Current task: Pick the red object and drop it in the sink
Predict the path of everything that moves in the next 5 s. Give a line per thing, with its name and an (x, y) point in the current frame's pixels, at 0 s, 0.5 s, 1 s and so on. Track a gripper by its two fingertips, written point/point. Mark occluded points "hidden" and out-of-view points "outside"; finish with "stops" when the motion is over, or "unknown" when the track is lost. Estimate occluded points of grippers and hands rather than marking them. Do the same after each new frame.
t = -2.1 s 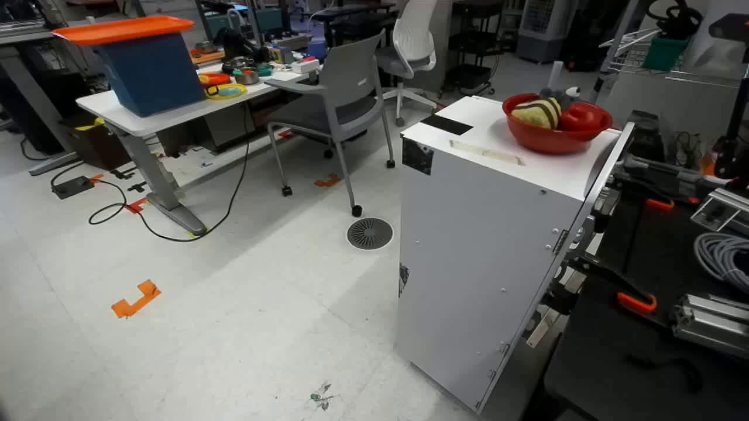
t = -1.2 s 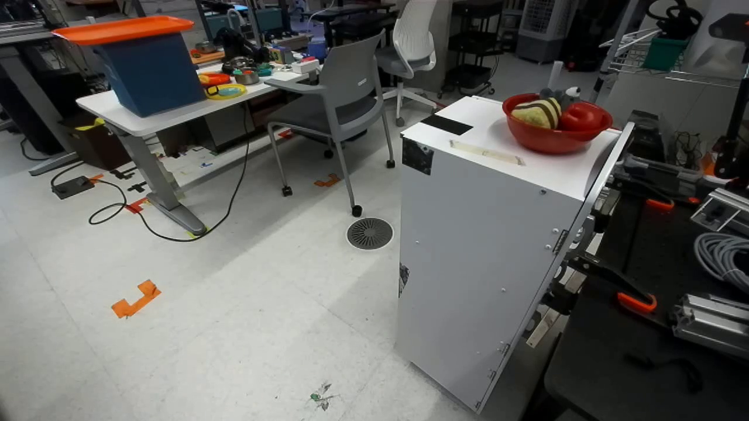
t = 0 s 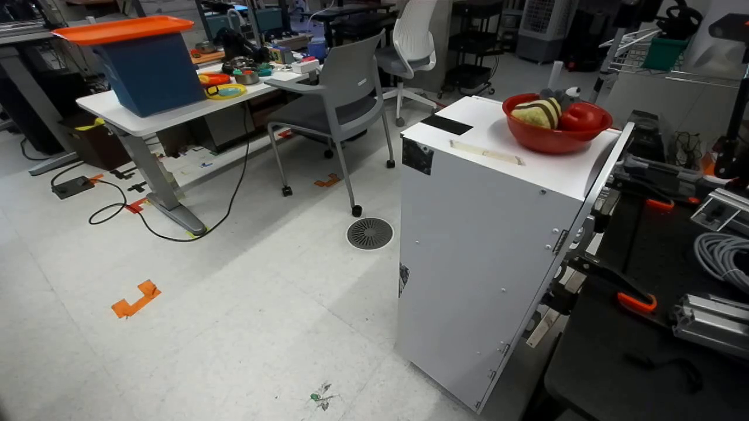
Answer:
black robot gripper: (604, 26)/(633, 30) (572, 24)/(603, 27) (547, 46)/(578, 46) (539, 74)/(570, 70) (548, 82)/(579, 79) (572, 75)/(603, 72) (591, 64)/(624, 67) (587, 78)/(623, 79) (587, 87)/(622, 86) (587, 97)/(621, 93) (585, 102)/(619, 94)

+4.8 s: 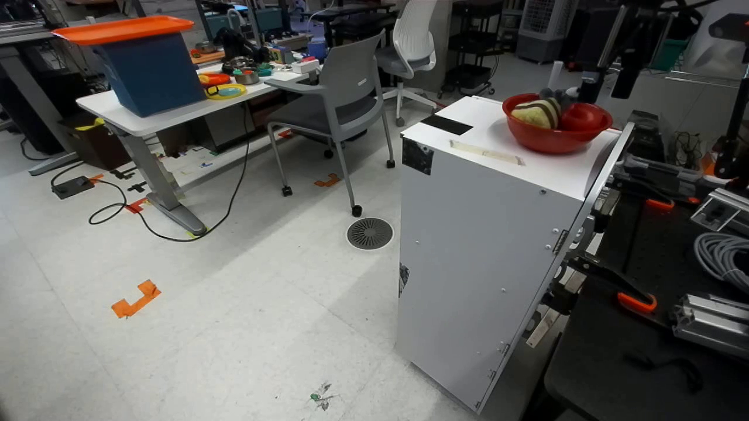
black robot gripper: (586, 103)/(620, 97) (584, 101)/(618, 88) (577, 101)/(609, 89) (573, 106)/(604, 93) (571, 112)/(603, 98) (570, 115)/(601, 102) (570, 118)/(599, 106) (571, 121)/(595, 109) (573, 124)/(592, 112) (573, 123)/(589, 111) (572, 116)/(588, 105)

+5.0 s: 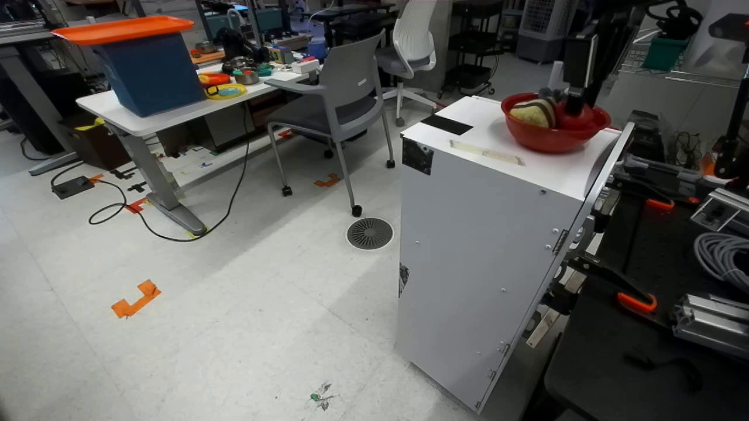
red ball-shaped toy: (573, 113) (578, 85) (603, 59) (633, 49) (658, 48) (654, 48) (641, 36) (634, 35) (628, 36) (615, 28) (604, 21)
black robot gripper: (572, 116)/(588, 105) (577, 85)/(592, 78) (602, 55)/(616, 53) (630, 45)/(645, 44) (654, 42)/(670, 43) (648, 43)/(665, 43) (636, 32)/(652, 32) (629, 32)/(646, 31) (623, 34)/(640, 32) (610, 26)/(628, 24) (598, 19)/(616, 16)

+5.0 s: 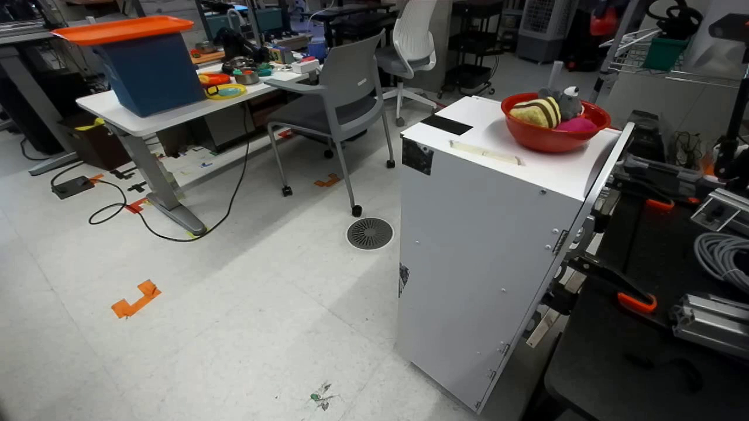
red ball-shaped toy: (604, 21) (587, 24) (583, 36) hidden hidden hidden hidden hidden hidden hidden hidden
black robot gripper: (598, 19)/(616, 16) (583, 21)/(599, 20) (579, 33)/(596, 30) (589, 39)/(618, 37) (596, 37)/(626, 36) (604, 35)/(633, 35) (610, 33)/(639, 34) outside outside outside outside

